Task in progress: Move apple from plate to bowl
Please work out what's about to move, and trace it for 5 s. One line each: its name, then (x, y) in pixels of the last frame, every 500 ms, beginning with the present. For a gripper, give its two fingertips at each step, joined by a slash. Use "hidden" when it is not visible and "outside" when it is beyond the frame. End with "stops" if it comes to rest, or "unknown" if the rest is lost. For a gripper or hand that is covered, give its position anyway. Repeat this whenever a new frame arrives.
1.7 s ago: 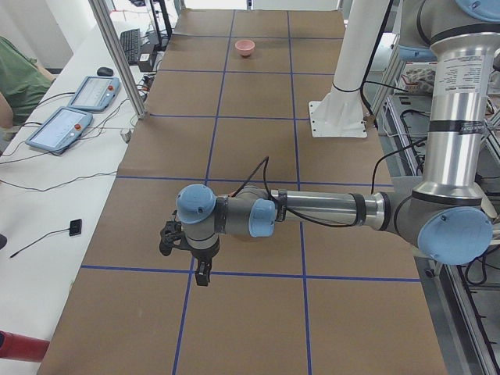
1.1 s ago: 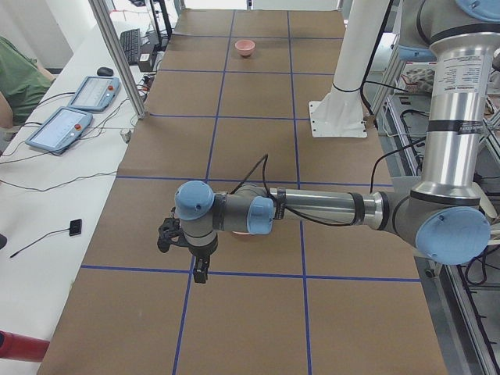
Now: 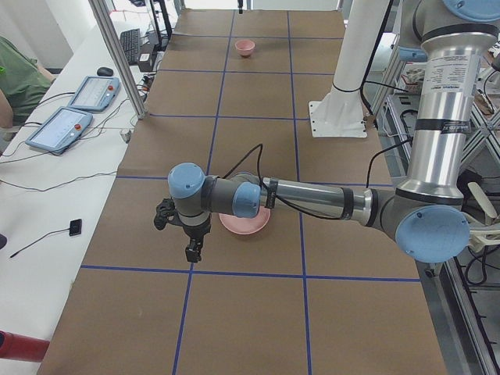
small pink bowl: (245, 48) (245, 48) (245, 48) (245, 48) (243, 48) (237, 48) (232, 48) (228, 46) (225, 45) (223, 46) (222, 50)
robot's left gripper: (198, 259)/(206, 233) (198, 252)/(204, 226) (198, 234)/(201, 209) (204, 222)/(206, 200) (210, 219)/(212, 197) (221, 211)/(223, 190) (230, 210)/(231, 190) (236, 210)/(238, 191) (241, 213)/(243, 194) (244, 215)/(245, 197) (246, 216)/(247, 198)
robot's right gripper: (242, 15)/(240, 10) (242, 30)/(239, 25) (245, 41)/(242, 36) (248, 45)/(245, 40) (248, 46)/(247, 45) (242, 46)/(242, 46) (234, 46)/(234, 46) (229, 44)/(229, 44) (228, 44)/(228, 44) (226, 44)/(226, 44) (226, 49)/(226, 49)

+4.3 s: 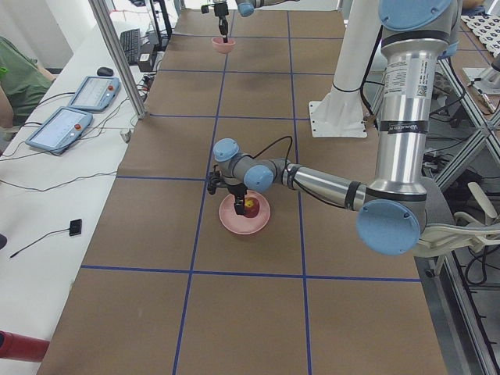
red apple: (250, 207) (250, 207) (250, 206) (251, 189) (248, 169) (238, 151) (235, 143) (236, 130) (237, 117) (235, 107) (232, 99)
small pink bowl: (223, 45) (223, 49) (222, 53) (223, 64) (224, 71) hidden hidden hidden (229, 111) stops
robot's left gripper: (243, 214)/(245, 195) (245, 216)/(247, 198) (247, 216)/(248, 200) (252, 202)/(252, 187) (244, 177)/(244, 163) (235, 157)/(234, 144) (232, 152)/(231, 139) (228, 140)/(225, 128) (235, 125)/(231, 114) (237, 110)/(232, 99) (232, 105)/(228, 95)
robot's right gripper: (227, 44)/(227, 44) (226, 46)/(226, 46) (226, 51)/(226, 51) (228, 59)/(228, 59) (227, 77)/(227, 77) (225, 94)/(225, 94) (231, 103)/(231, 103) (232, 106)/(232, 105) (220, 99)/(222, 93) (210, 73)/(212, 67) (212, 53)/(213, 45)

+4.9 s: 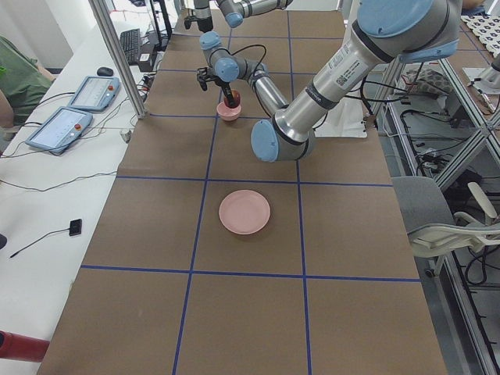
robot's left gripper: (232, 106)/(228, 96) (232, 106)/(228, 97) (229, 107)/(225, 98) (231, 111)/(227, 102) (225, 112)/(222, 100) (216, 125)/(217, 111) (209, 161)/(215, 146) (192, 223)/(200, 201) (196, 273)/(202, 245) (203, 272)/(209, 244) (215, 262)/(219, 235)
robot's right gripper: (210, 57)/(212, 50) (214, 46)/(214, 39) (214, 42)/(215, 35) (213, 37)/(214, 30) (215, 33)/(216, 25) (223, 22)/(221, 13) (230, 12)/(229, 4) (236, 5)/outside (239, 4)/outside (239, 5)/outside (241, 9)/(243, 2)

